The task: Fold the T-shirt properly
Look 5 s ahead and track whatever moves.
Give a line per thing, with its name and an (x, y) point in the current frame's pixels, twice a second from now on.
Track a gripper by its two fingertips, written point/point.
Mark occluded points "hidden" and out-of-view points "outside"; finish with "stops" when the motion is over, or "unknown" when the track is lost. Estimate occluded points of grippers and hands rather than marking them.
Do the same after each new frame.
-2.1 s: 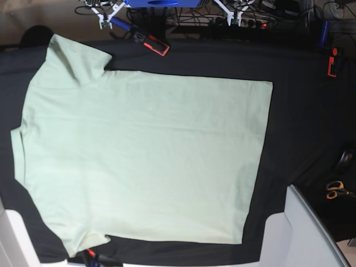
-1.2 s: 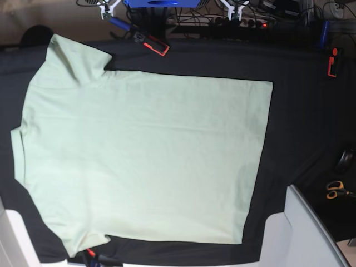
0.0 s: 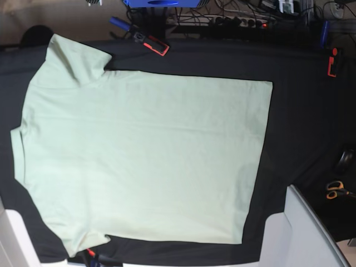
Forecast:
robot's left gripper: outside (293, 20)/(292, 20) (318, 66)/(318, 66) (316, 76)/(316, 76) (319, 96)/(319, 96) (314, 85)/(314, 85) (313, 84)/(313, 84) (317, 84)/(309, 85) (311, 80)/(292, 81) (291, 75)/(273, 76) (286, 80)/(267, 82)
robot's right gripper: outside outside (47, 37)/(47, 37) (58, 77)/(38, 65) (45, 67)/(35, 53) (48, 67)/(39, 54) (56, 69)/(48, 55) (57, 56)/(57, 56) (56, 58)/(56, 57) (56, 58)/(56, 58) (65, 63)/(65, 63)

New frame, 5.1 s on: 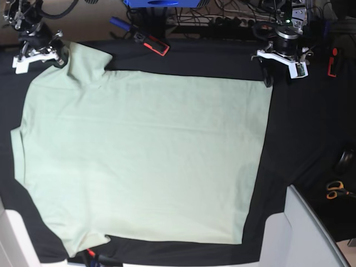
light green T-shirt: (136, 151) (136, 151) (136, 151) (136, 151) (136, 151) (136, 151) (137, 150) (137, 151) (137, 155) (137, 159) (137, 161)
robot's left gripper: (285, 81)/(267, 83) (278, 86)/(262, 89) (272, 87)/(256, 90) (259, 89)/(255, 90) (257, 91)/(257, 91) (256, 84)/(255, 84) (268, 87)/(267, 87) (270, 91)/(269, 91) (262, 89)/(261, 89) (260, 105)/(259, 105) (261, 118)/(260, 118)
robot's right gripper: (65, 64)/(65, 63) (65, 64)/(65, 63) (65, 64)/(65, 64) (65, 64)/(65, 63) (65, 64)/(65, 64) (59, 67)/(59, 67) (58, 76)/(58, 76) (54, 93)/(54, 93) (48, 109)/(48, 109) (33, 117)/(32, 117) (28, 122)/(28, 122)

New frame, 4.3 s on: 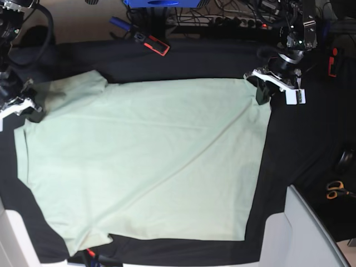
light green T-shirt: (137, 158) (137, 160) (136, 162) (136, 161) (136, 162) (136, 168) (135, 173) (136, 177) stops
robot's left gripper: (259, 99)/(258, 99) (259, 111)/(258, 112) (264, 118)/(263, 118) (273, 128)/(272, 128) (270, 115)/(269, 115) (268, 135)/(267, 135) (267, 145)/(266, 145) (265, 152)/(264, 153) (263, 153)/(263, 153) (256, 155)/(255, 155) (256, 160)/(255, 160)
robot's right gripper: (41, 117)/(41, 117) (28, 125)/(28, 125) (33, 114)/(33, 114) (35, 110)/(35, 110) (30, 98)/(30, 98) (34, 115)/(33, 114) (34, 128)/(34, 127) (28, 133)/(27, 133) (41, 143)/(41, 143) (43, 152)/(43, 152) (39, 157)/(39, 157)

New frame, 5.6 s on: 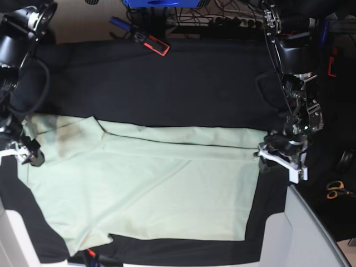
robot's left gripper: (271, 164)/(259, 167) (279, 118)/(279, 118) (288, 111)/(288, 111) (288, 111)/(288, 111) (288, 111)/(288, 111) (288, 111)/(287, 111) (288, 111)/(288, 111) (288, 110)/(288, 110) (288, 110)/(287, 110) (287, 110)/(286, 110) (299, 100)/(298, 100)
robot's right gripper: (42, 163)/(32, 150) (82, 117)/(74, 105) (91, 121)/(84, 109) (95, 124)/(88, 112) (100, 127)/(96, 120) (101, 115)/(97, 107) (100, 120)/(96, 113) (95, 118)/(94, 116) (95, 113)/(91, 105) (51, 103)/(49, 88) (49, 104)/(47, 90)

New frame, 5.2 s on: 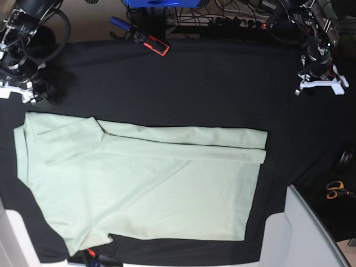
robot's left gripper: (307, 93)/(307, 93) (296, 110)/(296, 110) (284, 90)/(283, 90) (284, 94)/(284, 94) (288, 97)/(274, 99) (305, 96)/(291, 100) (303, 97)/(290, 100) (303, 97)/(290, 100) (297, 120)/(278, 126) (274, 121)/(259, 130) (266, 127)/(252, 137)
robot's right gripper: (50, 105)/(48, 90) (50, 105)/(48, 90) (50, 105)/(48, 90) (49, 106)/(47, 92) (38, 122)/(36, 107) (31, 123)/(32, 108) (31, 132)/(32, 117) (35, 125)/(35, 124) stops

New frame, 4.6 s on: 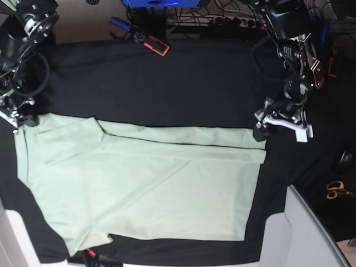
light green T-shirt: (136, 179) (136, 179) (136, 179) (136, 179) (136, 179) (144, 167) (150, 146) (153, 139) (156, 132) (158, 127) (157, 126)
robot's left gripper: (271, 127)/(256, 135) (266, 128)/(252, 138) (264, 136)/(251, 148) (253, 138)/(250, 140) (253, 137)/(252, 137) (264, 115)/(263, 115) (271, 86)/(270, 87) (270, 67)/(270, 67) (272, 62)/(271, 63) (280, 60)/(279, 61) (280, 60)/(279, 60)
robot's right gripper: (36, 125)/(36, 124) (36, 124)/(36, 123) (36, 124)/(36, 123) (36, 124)/(36, 123) (36, 124)/(36, 123) (27, 123)/(27, 122) (31, 97)/(31, 96) (32, 83)/(32, 82) (34, 82)/(34, 81) (41, 71)/(41, 71) (44, 69)/(44, 68)

